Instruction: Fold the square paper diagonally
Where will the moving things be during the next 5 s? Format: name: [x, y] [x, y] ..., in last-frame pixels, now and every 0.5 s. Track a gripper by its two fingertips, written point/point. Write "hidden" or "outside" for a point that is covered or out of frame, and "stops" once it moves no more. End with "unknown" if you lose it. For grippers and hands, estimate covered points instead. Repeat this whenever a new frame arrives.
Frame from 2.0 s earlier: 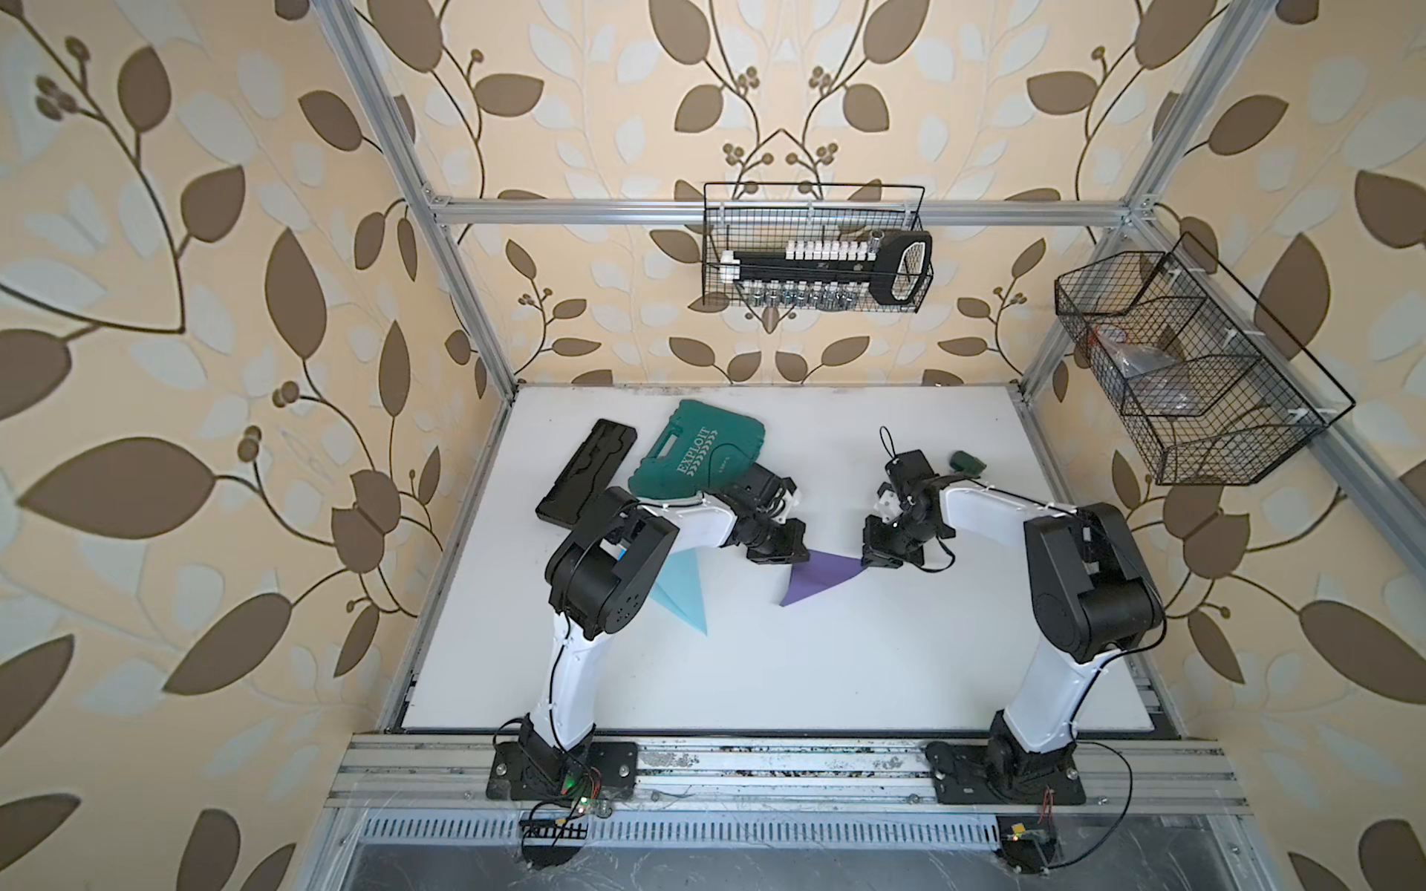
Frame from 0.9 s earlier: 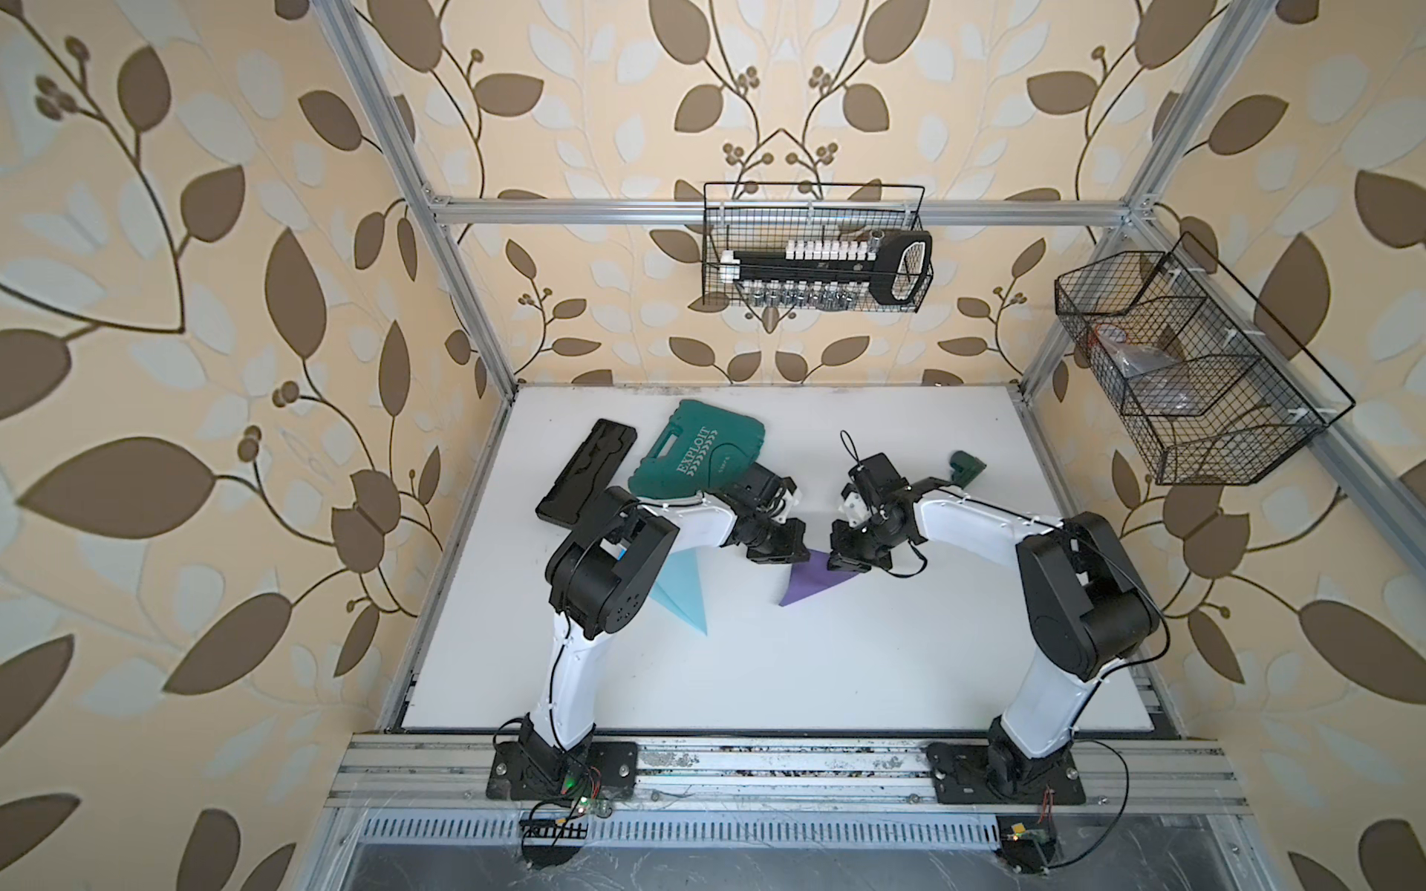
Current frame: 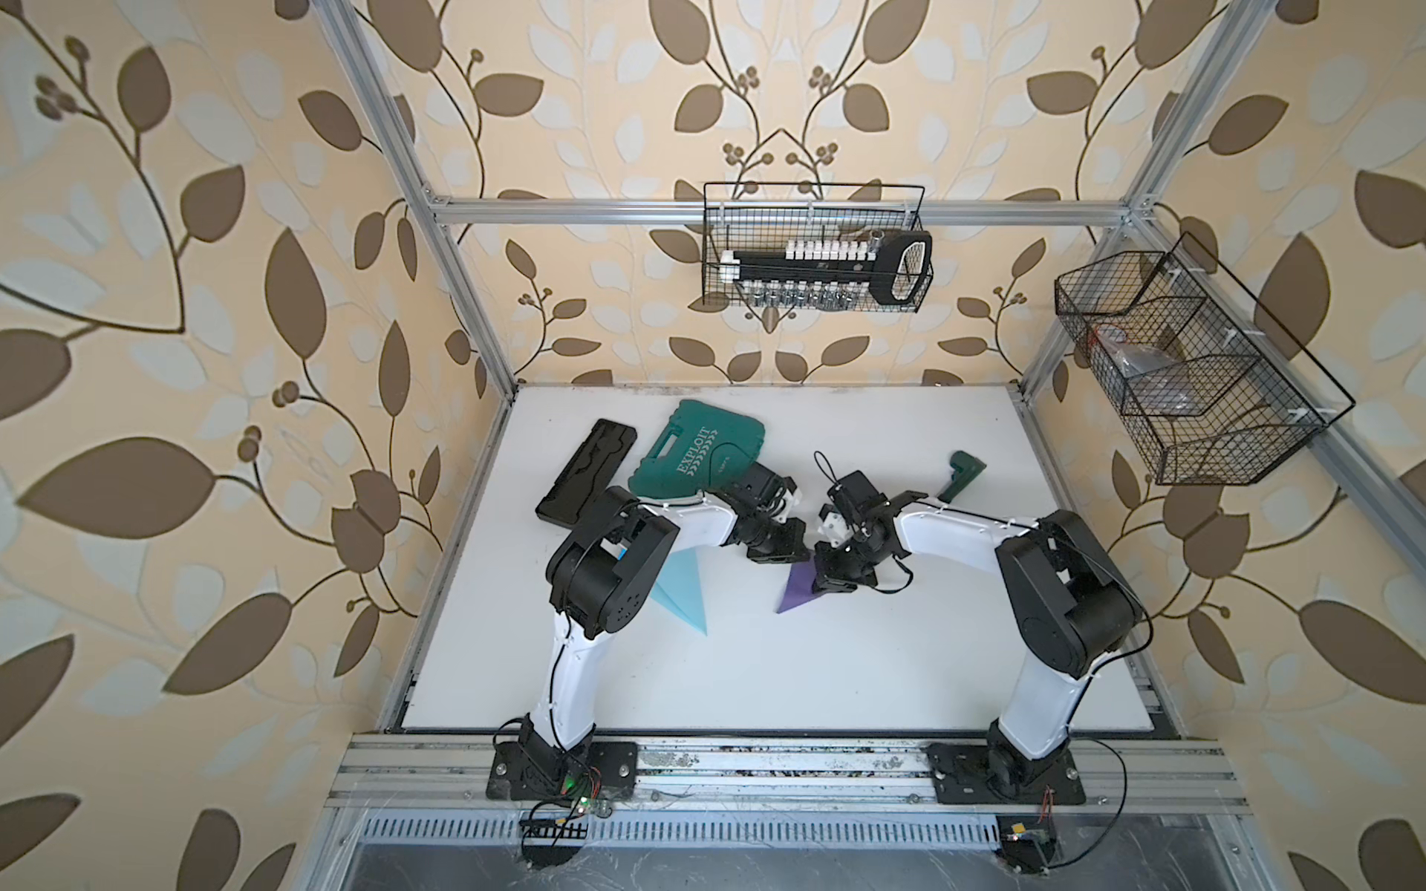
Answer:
robot's right gripper: [814, 590]/[814, 590] [808, 593]/[809, 593] [808, 592]/[809, 592] [834, 581]/[835, 581] [838, 575]/[839, 575] [830, 565]/[831, 565] [825, 586]/[826, 587] [843, 593]/[845, 594] [819, 590]/[820, 591] [832, 602]/[832, 602] [844, 609]/[845, 609]

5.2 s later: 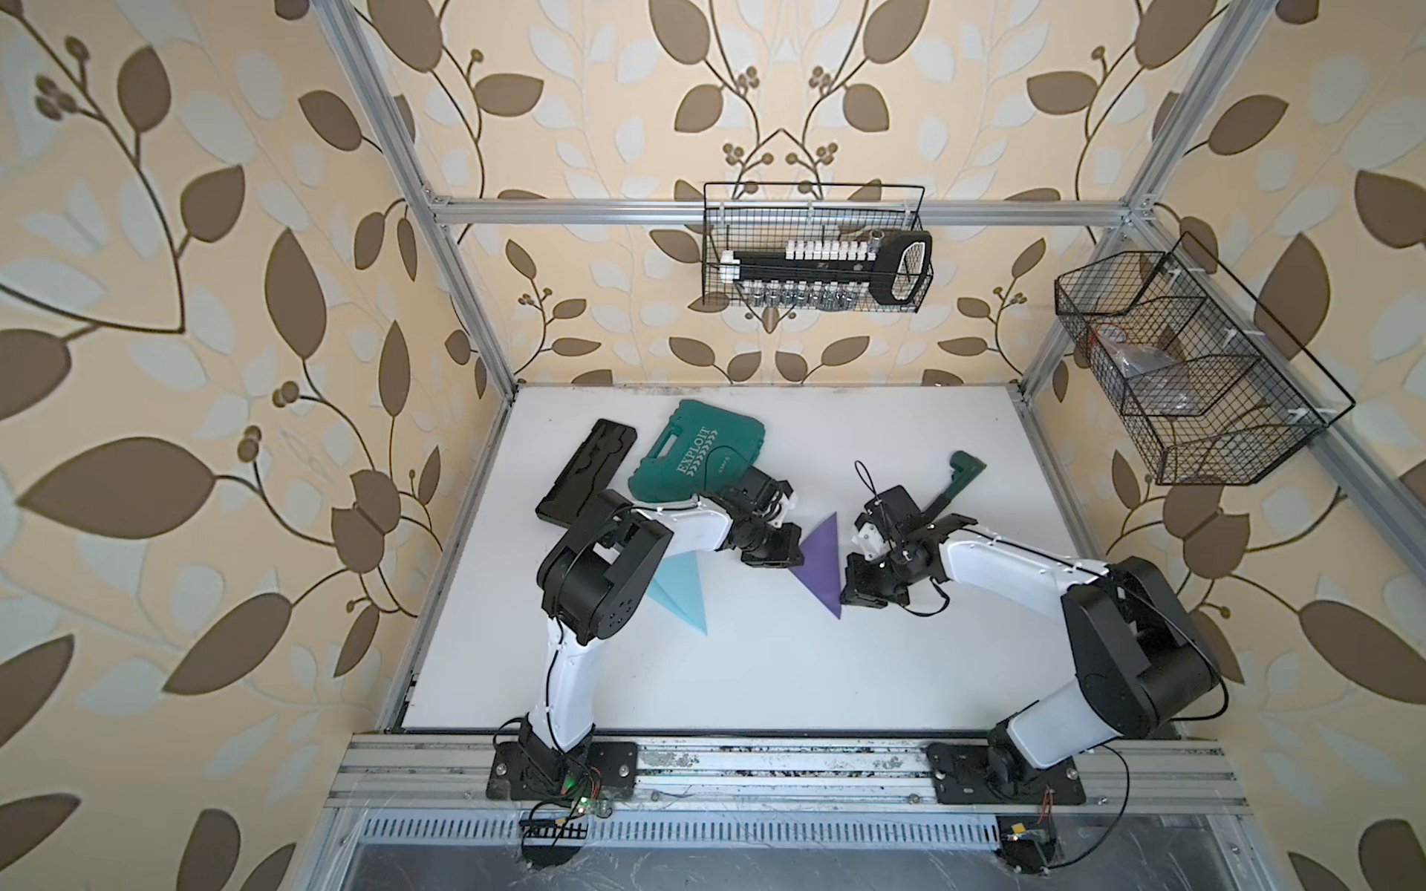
robot's left gripper: [799, 561]/[800, 561] [799, 561]/[800, 561] [799, 561]/[800, 561] [799, 561]/[800, 561] [798, 563]/[798, 563] [796, 572]/[797, 572] [816, 575]/[816, 575] [818, 572]/[819, 572] [826, 564]/[826, 564] [835, 563]/[835, 563] [841, 560]/[842, 560]

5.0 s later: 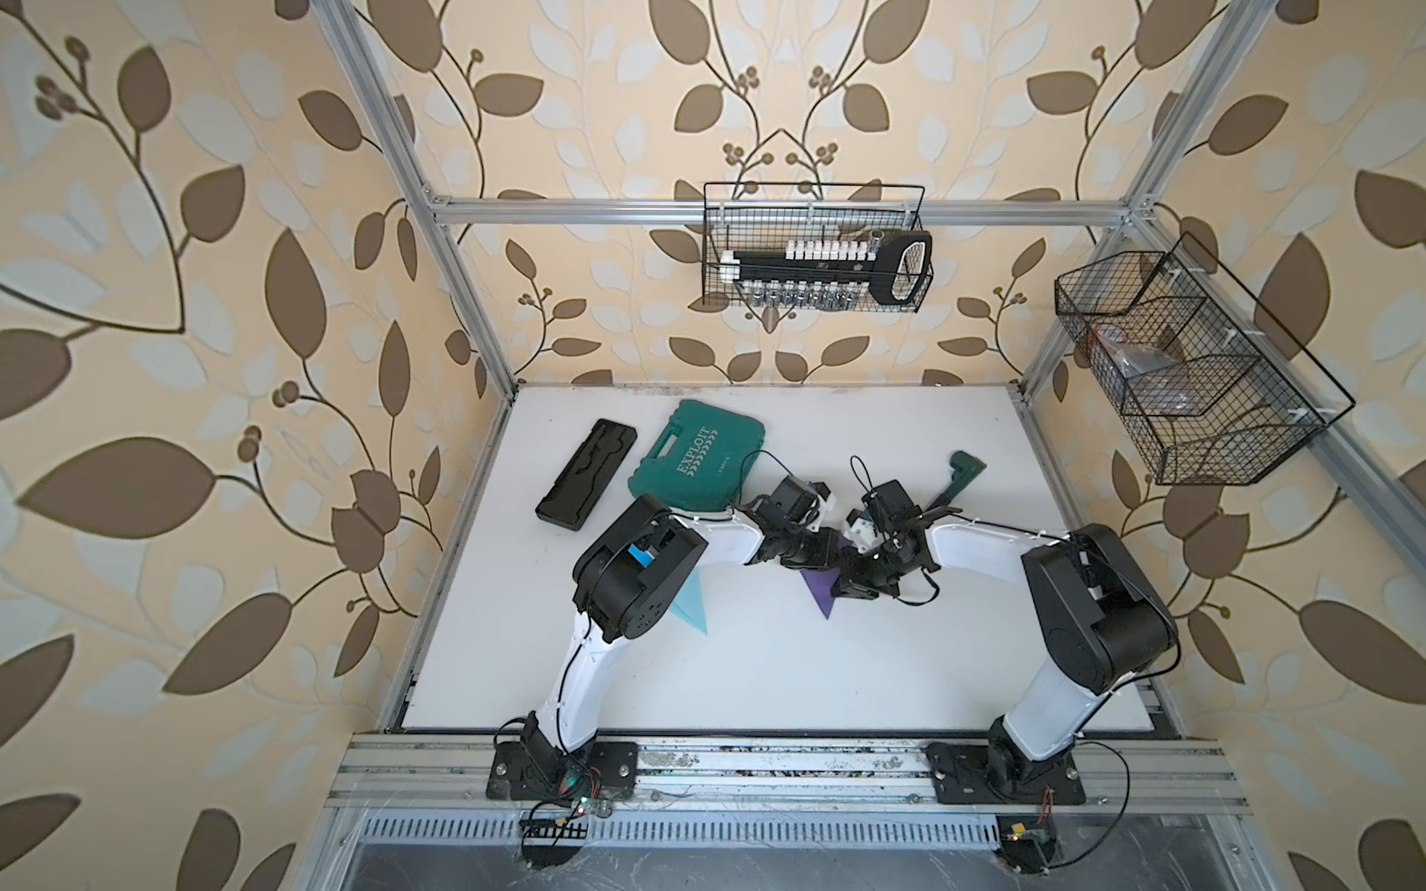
robot's left gripper: [841, 560]/[842, 560] [843, 557]/[843, 557] [837, 551]/[846, 552] [801, 516]/[831, 523] [766, 527]/[777, 529] [819, 561]/[820, 562] [832, 563]/[833, 563] [838, 582]/[839, 582] stops
robot's right gripper: [832, 594]/[833, 594] [832, 609]/[832, 609] [871, 554]/[872, 554] [916, 511]/[938, 519] [902, 519]/[903, 519] [858, 536]/[859, 536] [835, 549]/[836, 549] [835, 550]/[836, 550] [836, 551]/[837, 552] [839, 559]/[840, 559] [838, 569]/[839, 569]

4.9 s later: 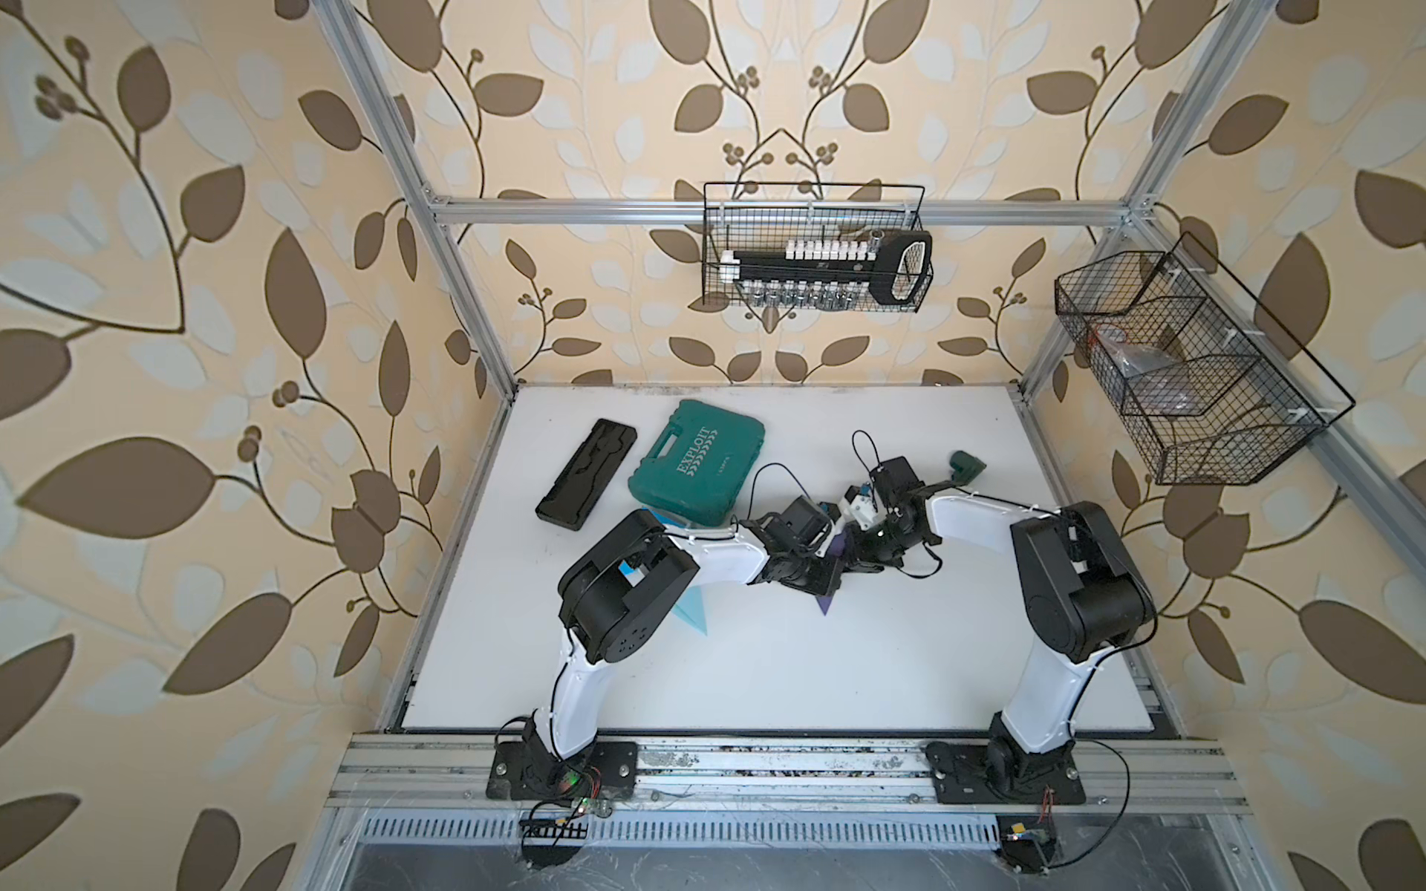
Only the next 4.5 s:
robot's left gripper: [838, 585]/[839, 585] [839, 584]/[840, 585] [837, 585]/[837, 586] [835, 587]/[836, 587] [829, 592]/[830, 593] [822, 601]/[823, 601] [788, 600]/[808, 607] [639, 523]/[687, 526] [566, 538]/[616, 533] [577, 525]/[628, 521]
robot's right gripper: [838, 568]/[838, 568] [843, 564]/[844, 564] [851, 553]/[852, 553] [855, 544]/[856, 544] [860, 535]/[861, 535] [866, 526]/[867, 526] [876, 514]/[888, 517] [915, 530]/[964, 536] [918, 510]/[969, 507] [915, 510]/[966, 507]

